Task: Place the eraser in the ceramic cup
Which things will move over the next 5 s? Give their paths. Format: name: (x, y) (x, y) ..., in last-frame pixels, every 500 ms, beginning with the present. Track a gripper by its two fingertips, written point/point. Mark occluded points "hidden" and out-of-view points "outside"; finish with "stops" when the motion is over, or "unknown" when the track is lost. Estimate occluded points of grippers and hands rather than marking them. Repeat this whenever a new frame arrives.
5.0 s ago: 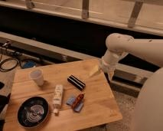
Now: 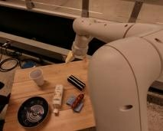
robot's right gripper: (68, 64)/(84, 62) (66, 62)/(82, 60) (64, 61)/(80, 59) (62, 61)/(77, 58) (59, 61)/(75, 58) (57, 60)/(72, 58) (61, 68)/(75, 64) (69, 75)/(82, 72) (68, 74)/(81, 71) (67, 75)/(80, 71) (72, 81)/(85, 78)

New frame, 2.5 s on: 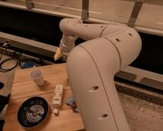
black eraser with white stripes: (76, 83) (76, 83) (76, 83) (76, 83) (76, 83) (76, 83) (76, 83) (76, 83) (75, 82) (73, 80) (71, 78)
robot's right gripper: (57, 60)/(72, 58) (61, 68)/(75, 64) (69, 75)/(82, 72) (68, 74)/(81, 71) (67, 75)/(80, 71) (72, 81)/(85, 78) (71, 79)/(82, 73) (70, 79)/(81, 74) (70, 80)/(81, 74) (69, 82)/(80, 76) (68, 84)/(79, 79)

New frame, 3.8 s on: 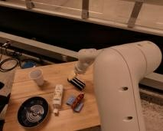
black eraser with white stripes: (76, 83) (74, 81) (72, 79) (69, 77) (67, 75) (64, 73) (62, 71) (59, 70) (56, 67) (51, 64) (47, 61)
robot's right gripper: (70, 80)/(82, 74) (69, 81)/(80, 75) (69, 83)/(80, 78) (70, 83)/(79, 79) (71, 83)/(77, 80) (71, 79)/(73, 78) (66, 75)/(69, 73) (58, 68)/(59, 67) (49, 66)/(51, 65) (41, 64)/(43, 63) (38, 62)/(40, 61)

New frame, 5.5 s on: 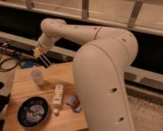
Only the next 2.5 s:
black eraser with white stripes: (42, 58) (39, 57) (33, 57) (31, 60) (29, 62) (31, 65)
robot's right gripper: (39, 56)/(40, 55) (38, 54)/(39, 54) (31, 55)/(32, 54) (29, 55)/(31, 55) (26, 60)/(27, 59) (22, 65)/(31, 60)

